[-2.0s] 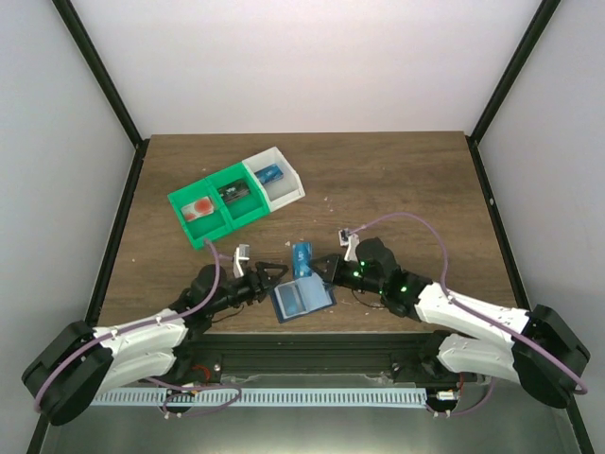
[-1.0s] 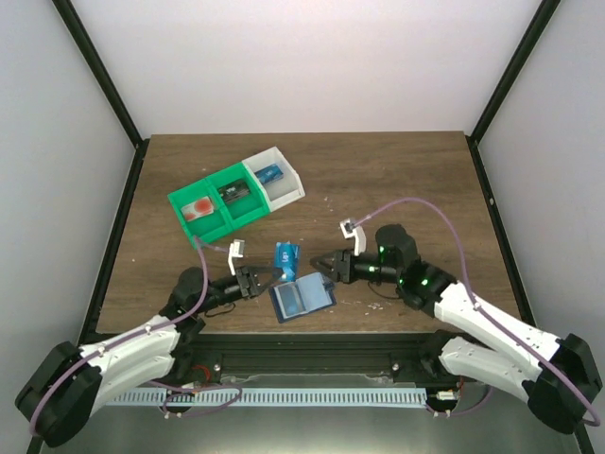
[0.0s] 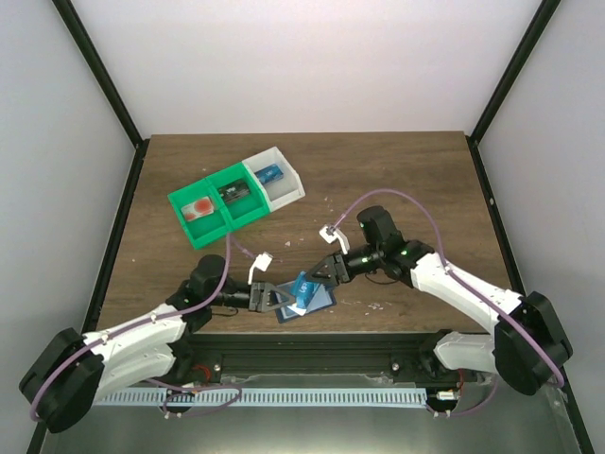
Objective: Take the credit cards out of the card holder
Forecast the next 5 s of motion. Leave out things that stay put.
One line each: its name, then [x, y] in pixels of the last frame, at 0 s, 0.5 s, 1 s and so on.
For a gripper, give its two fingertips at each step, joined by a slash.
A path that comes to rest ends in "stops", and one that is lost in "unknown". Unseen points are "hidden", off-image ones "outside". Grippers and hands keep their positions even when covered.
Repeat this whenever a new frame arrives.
blue credit card: [303, 293] [302, 288] [300, 282] [297, 261] [298, 256] [298, 256] [299, 256] [295, 254] [281, 233] [269, 199] [267, 187]
robot's left gripper: [296, 300]/[296, 300] [296, 299]/[297, 299] [284, 280]/[287, 279] [284, 271]/[286, 268] [286, 266]/[286, 266] [285, 266]/[285, 266] [286, 266]/[287, 265] [286, 262]/[286, 262] [270, 243]/[270, 243] [259, 195]/[259, 195] [260, 174]/[260, 174]
robot's right gripper: [306, 277]/[311, 274] [310, 282]/[310, 282] [311, 277]/[311, 277] [308, 252]/[308, 252] [309, 250]/[310, 252] [310, 253]/[310, 253] [310, 255]/[310, 255] [310, 256]/[313, 260] [316, 266]/[330, 271] [322, 273]/[340, 274] [324, 269]/[343, 269]

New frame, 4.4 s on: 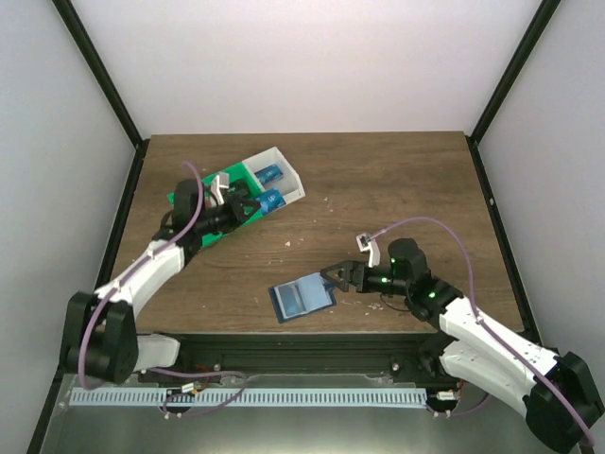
blue credit card: [269, 201] [268, 189] [266, 177] [265, 173] [264, 172] [265, 171] stops
robot's left gripper: [260, 204]/[260, 204] [261, 176]/[261, 176] [254, 177]/[254, 177] [253, 169]/[253, 169] [253, 169]/[253, 169] [255, 167]/[255, 167] [256, 163]/[256, 163] [254, 164]/[255, 163] [251, 162]/[255, 157] [246, 155]/[256, 145] [251, 200]/[272, 188]

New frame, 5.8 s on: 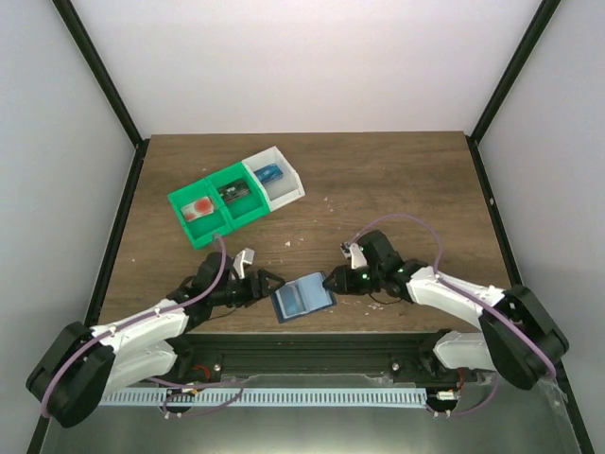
robot's right gripper: [323, 285]/[333, 286] [320, 303]/[322, 303] [319, 300]/[324, 300] [292, 289]/[297, 289] [292, 299]/[297, 299] stops

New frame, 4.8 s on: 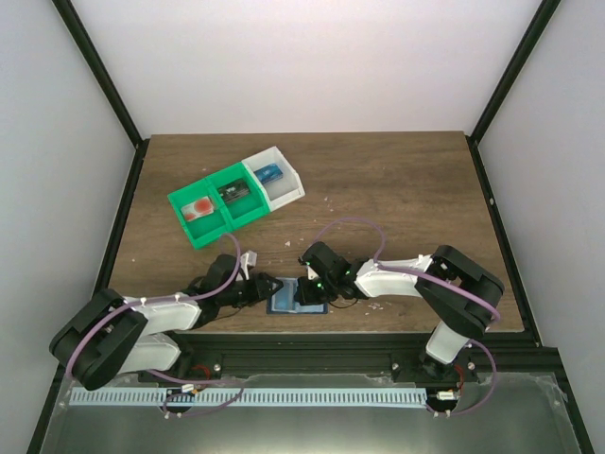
blue credit card: [283, 296] [283, 296] [285, 294] [286, 293] [290, 293] hidden [306, 294] stops
robot's left gripper: [275, 288]/[282, 284] [277, 288]/[283, 285] [279, 286]/[284, 283] [284, 287]/[289, 283] [289, 286]/[293, 282] [296, 287]/[300, 282] [297, 286]/[303, 281] [292, 290]/[299, 284] [292, 293]/[299, 288] [294, 293]/[299, 289] [299, 294]/[300, 293]
robot's right gripper: [295, 299]/[295, 299] [295, 299]/[295, 299] [296, 299]/[296, 299] [295, 298]/[297, 298] [297, 297]/[298, 297] [305, 287]/[308, 287] [312, 276]/[317, 276] [311, 291]/[315, 290] [311, 294]/[316, 293] stops

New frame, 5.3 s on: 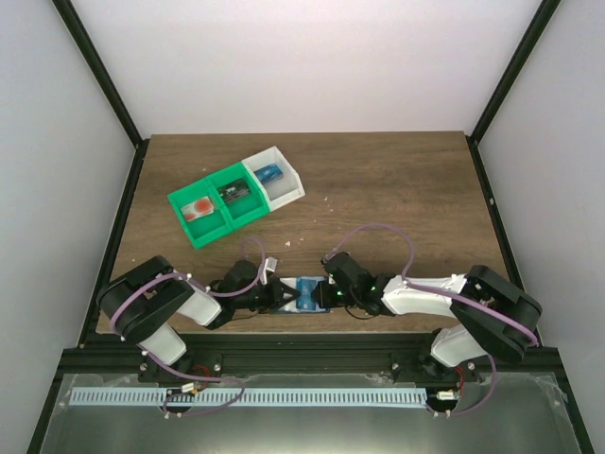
blue credit card: [306, 294] [302, 294] [292, 290] [291, 288] [296, 297] [297, 306] [297, 306] [297, 305] [296, 301] [291, 264] [287, 240]
robot's left gripper: [300, 293]/[300, 293] [298, 294]/[298, 294] [286, 287]/[286, 287] [285, 284]/[285, 284] [290, 297]/[290, 297] [290, 305]/[290, 305] [290, 306]/[290, 306] [291, 306]/[291, 306] [288, 297]/[292, 297] [261, 263]/[279, 262] [275, 255]/[277, 251]
robot's right gripper: [312, 295]/[315, 295] [313, 295]/[316, 294] [313, 295]/[316, 295] [307, 289]/[312, 286] [313, 287]/[317, 284] [312, 292]/[314, 290] [313, 296]/[315, 294] [312, 297]/[313, 296] [311, 292]/[311, 292] [306, 260]/[306, 260] [303, 228]/[303, 228]

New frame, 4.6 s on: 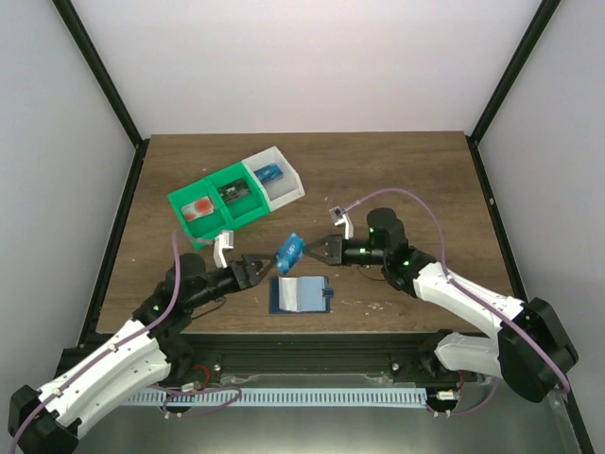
blue credit card: [289, 253] [286, 236] [285, 232] [285, 233] [274, 219] [259, 196] [262, 183] [265, 173] stops
robot's left gripper: [264, 263]/[276, 259] [277, 252]/[277, 250] [273, 245]/[273, 245] [273, 246]/[273, 246] [263, 236]/[263, 236] [251, 201]/[251, 201] [258, 171]/[258, 171] [257, 172]/[257, 172] [262, 166]/[262, 166] stops
robot's right gripper: [304, 249]/[304, 249] [303, 228]/[303, 228] [305, 233]/[305, 233] [306, 239]/[308, 244] [314, 247]/[325, 254] [322, 260]/[338, 260] [324, 261]/[342, 259] [326, 263]/[346, 262] [328, 263]/[350, 262] stops

